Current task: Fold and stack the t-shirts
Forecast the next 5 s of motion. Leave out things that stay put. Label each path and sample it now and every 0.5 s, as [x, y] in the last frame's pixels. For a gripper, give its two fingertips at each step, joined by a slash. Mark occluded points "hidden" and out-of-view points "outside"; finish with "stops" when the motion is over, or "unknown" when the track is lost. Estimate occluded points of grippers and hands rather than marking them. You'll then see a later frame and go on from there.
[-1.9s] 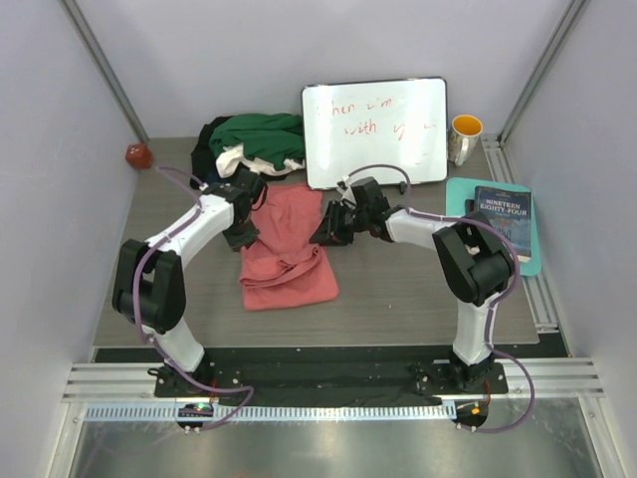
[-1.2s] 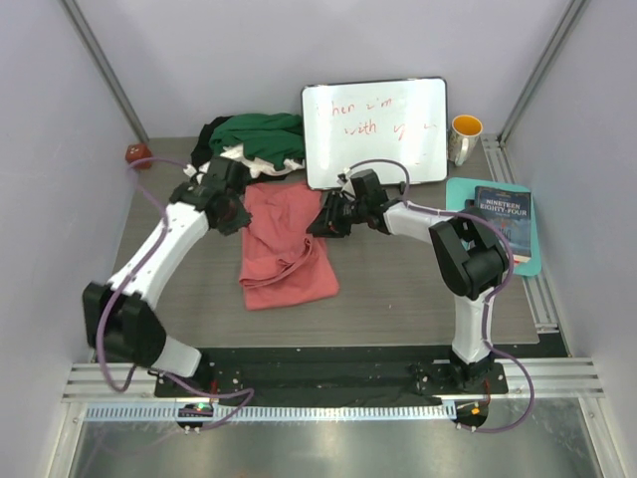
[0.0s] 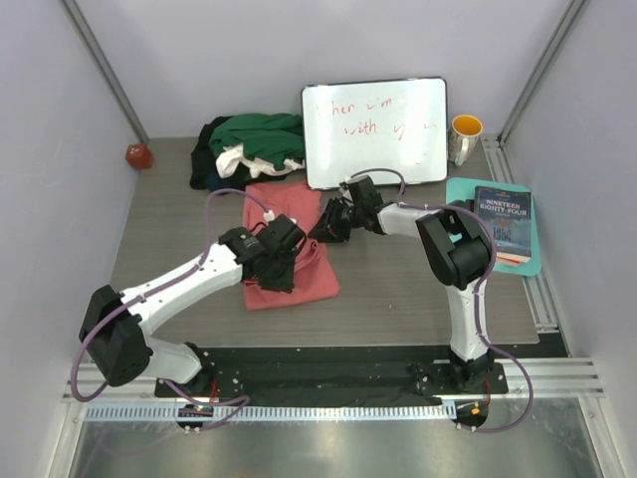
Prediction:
robot's left gripper: [282, 289]/[289, 289] [281, 293]/[289, 294] [278, 288]/[285, 289] [273, 264]/[280, 264] [276, 251]/[283, 251] [267, 232]/[275, 231] [259, 208]/[270, 205] [264, 243]/[264, 243] [278, 264]/[278, 264] [277, 277]/[279, 277] [266, 266]/[268, 265]
robot's right gripper: [309, 236]/[314, 240] [315, 239]/[321, 242] [326, 256]/[331, 258] [318, 276]/[322, 277] [315, 287]/[320, 288] [311, 287]/[314, 287] [308, 265]/[312, 265] [303, 249]/[305, 248] [310, 247]/[310, 247] [325, 255]/[326, 255] [324, 239]/[327, 238]

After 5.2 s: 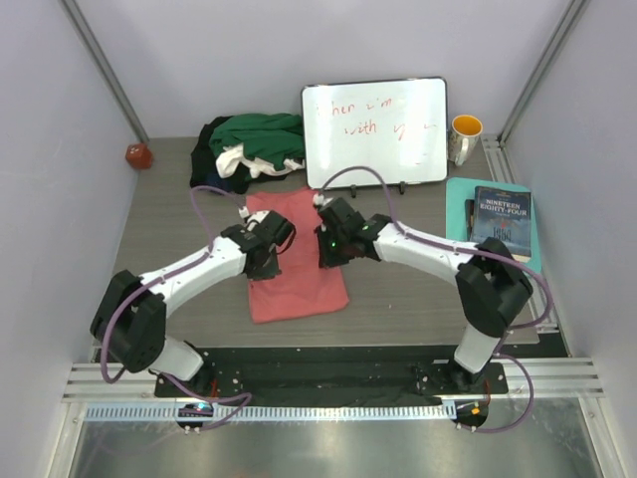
coral red t-shirt: [294, 256] [293, 258] [303, 272] [306, 275] [306, 276] [306, 276] [306, 276] [305, 272] [305, 266] [305, 258] [305, 246]
robot's left gripper: [265, 276]/[265, 276] [268, 296]/[268, 296] [271, 306]/[271, 306] [257, 309]/[277, 310] [242, 326]/[263, 324] [247, 331]/[267, 327] [254, 331]/[274, 328] [273, 328]/[273, 328] [266, 313]/[266, 313] [256, 275]/[256, 275] [266, 232]/[267, 232]
robot's right gripper: [322, 264]/[322, 264] [326, 289]/[326, 289] [333, 316]/[333, 316] [331, 305]/[343, 301] [354, 319]/[370, 315] [344, 325]/[360, 320] [336, 332]/[351, 327] [339, 331]/[339, 331] [339, 321]/[339, 321] [341, 277]/[341, 277] [344, 241]/[344, 241]

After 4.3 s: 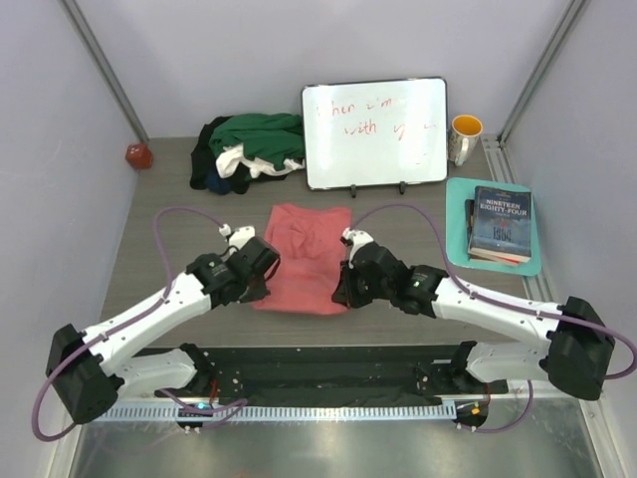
coral red t-shirt: [305, 261] [305, 250] [306, 239] [307, 227] [307, 226] [308, 226] [309, 225] [309, 225] [309, 228] [313, 235] [323, 262]
robot's left gripper: [257, 291]/[258, 291] [264, 240]/[265, 240] [270, 223]/[270, 223] [279, 207]/[282, 207] [277, 203]/[288, 203] [277, 185]/[292, 184] [248, 193]/[264, 190] [272, 209]/[284, 208] [299, 247]/[309, 248] [301, 254]/[311, 255] [304, 280]/[320, 282]
robot's right gripper: [336, 296]/[336, 296] [346, 250]/[346, 250] [344, 232]/[344, 232] [343, 228]/[347, 227] [347, 211]/[355, 212] [346, 186]/[353, 187] [352, 192]/[358, 193] [337, 213]/[343, 213] [336, 217]/[341, 217] [332, 206]/[338, 205] [338, 192]/[346, 191]

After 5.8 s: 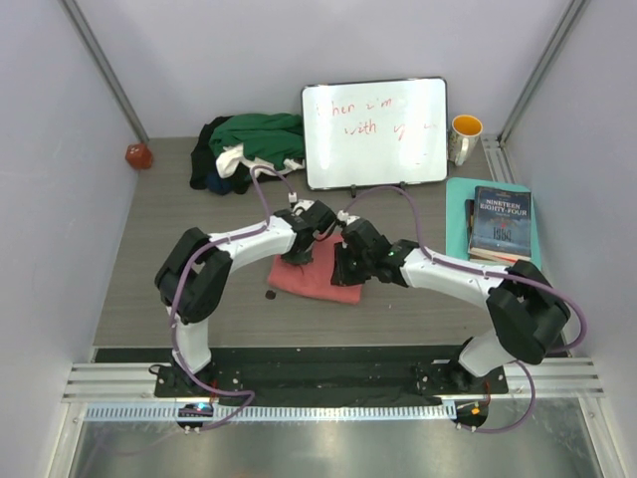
coral red t-shirt: [318, 267] [318, 267] [317, 267] [317, 267] [317, 267] [316, 266] [308, 264] [283, 269] [247, 275] [223, 279] [206, 283]
robot's left gripper: [291, 260]/[295, 260] [292, 259]/[294, 259] [271, 263]/[287, 262] [265, 266]/[285, 262] [265, 267]/[285, 261] [284, 262]/[296, 257] [288, 262]/[289, 261] [249, 273]/[250, 272] [210, 272]/[211, 272] [189, 281]/[190, 281] [169, 288]/[169, 288]
robot's right gripper: [333, 280]/[337, 280] [343, 299]/[345, 299] [347, 281]/[360, 280] [363, 289]/[375, 290] [364, 282]/[376, 284] [350, 274]/[360, 275] [347, 272]/[355, 273] [357, 260]/[367, 261] [354, 237]/[365, 237] [351, 234]/[363, 233] [350, 235]/[361, 234]

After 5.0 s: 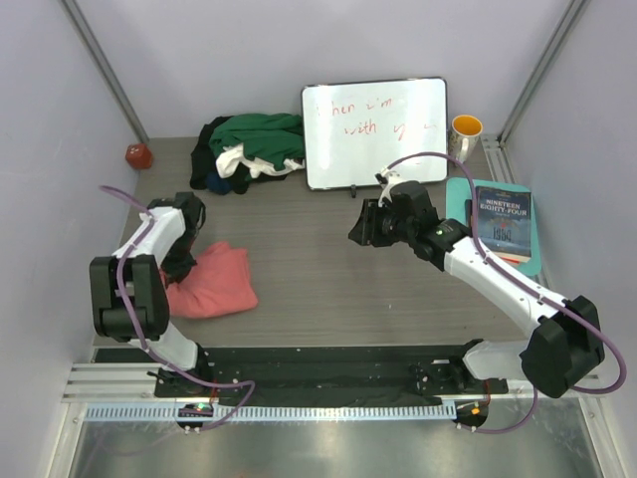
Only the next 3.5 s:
coral red t-shirt: [207, 283] [192, 287] [184, 287] [177, 287] [171, 287] stops
robot's left gripper: [171, 287]/[171, 287] [154, 298]/[154, 298] [146, 294]/[147, 294] [135, 294]/[137, 293] [127, 288]/[137, 283] [173, 261]/[173, 261] [175, 271]/[176, 270] [228, 236]/[241, 231]
robot's right gripper: [350, 235]/[361, 234] [337, 224]/[347, 224] [333, 226]/[343, 225] [336, 225]/[345, 225] [336, 226]/[345, 226] [334, 232]/[339, 232] [287, 243]/[288, 243] [314, 249]/[319, 248]

